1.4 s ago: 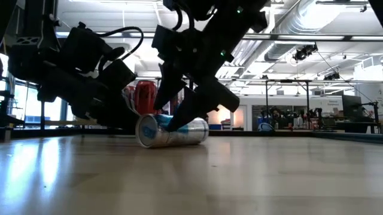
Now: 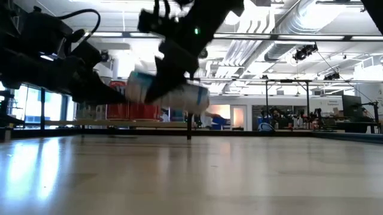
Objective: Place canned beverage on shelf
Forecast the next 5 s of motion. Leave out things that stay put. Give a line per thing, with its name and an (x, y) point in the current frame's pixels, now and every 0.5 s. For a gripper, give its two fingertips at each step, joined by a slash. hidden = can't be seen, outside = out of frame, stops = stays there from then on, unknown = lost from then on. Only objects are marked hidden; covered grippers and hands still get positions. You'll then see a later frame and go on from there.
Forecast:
blue and silver Red Bull can: (168, 93) (163, 99) (159, 105) (158, 107) (158, 107) (158, 107) (154, 107) (150, 107) stops
robot's left gripper: (127, 100)/(127, 100) (130, 95)/(130, 95) (131, 91)/(131, 91) (131, 92)/(131, 92) (136, 87)/(136, 87) (140, 86)/(140, 86) (135, 82)/(135, 82) (129, 60)/(129, 60) (51, 54)/(51, 54) (117, 94)/(117, 94) (146, 100)/(146, 100)
robot's right gripper: (148, 121)/(151, 115) (164, 79)/(176, 81) (152, 108)/(167, 108) (136, 119)/(160, 115) (133, 114)/(158, 110) (134, 114)/(159, 109) (127, 102)/(153, 98) (128, 93)/(153, 90) (125, 83)/(151, 82) (141, 43)/(159, 34) (192, 64)/(192, 64)

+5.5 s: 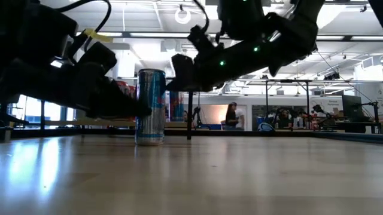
blue and silver Red Bull can: (150, 107) (147, 107) (147, 107) (147, 107) (147, 107) (147, 107) (147, 107) (147, 107) (154, 97) (167, 78) (173, 80)
robot's left gripper: (151, 112)/(151, 112) (130, 108)/(130, 108) (123, 87)/(123, 87) (121, 85)/(121, 85) (118, 94)/(118, 94) (117, 96)/(117, 96) stops
robot's right gripper: (168, 100)/(168, 100) (163, 107)/(163, 107) (173, 111)/(173, 111) (175, 108)/(175, 107) (163, 93)/(172, 90) (151, 80)/(158, 84) (147, 85)/(154, 89) (141, 95)/(149, 98) (140, 90)/(147, 92) (162, 53)/(169, 56) (167, 76)/(174, 77)

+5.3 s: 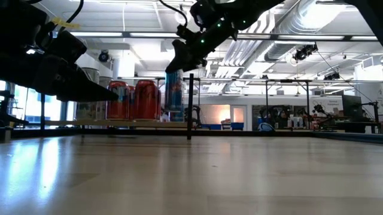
blue and silver Red Bull can: (174, 88) (174, 93) (174, 99) stops
robot's left gripper: (117, 97)/(117, 97) (117, 97)/(117, 97) (117, 97)/(117, 97) (117, 97)/(117, 97) (117, 98)/(117, 98) (117, 98)/(117, 98) (117, 97)/(117, 97) (118, 78)/(118, 78) (119, 71)/(119, 71) (112, 66)/(112, 66) (105, 62)/(105, 62)
robot's right gripper: (168, 81)/(175, 82) (169, 88)/(176, 89) (167, 91)/(174, 93) (166, 91)/(175, 93) (167, 88)/(176, 90) (167, 87)/(177, 89) (166, 80)/(176, 82) (167, 66)/(172, 66) (189, 67)/(189, 67) (242, 68)/(242, 68) (277, 69)/(277, 69)

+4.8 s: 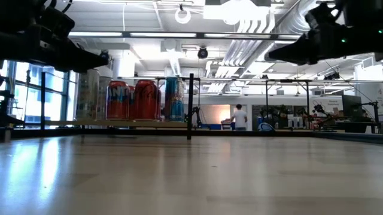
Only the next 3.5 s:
robot's left gripper: (108, 61)/(108, 61) (103, 54)/(103, 54) (105, 56)/(105, 56) (106, 62)/(106, 62) (107, 65)/(107, 65) stops
robot's right gripper: (265, 69)/(265, 69) (287, 64)/(287, 64) (288, 72)/(288, 72) (288, 81)/(288, 81) stops

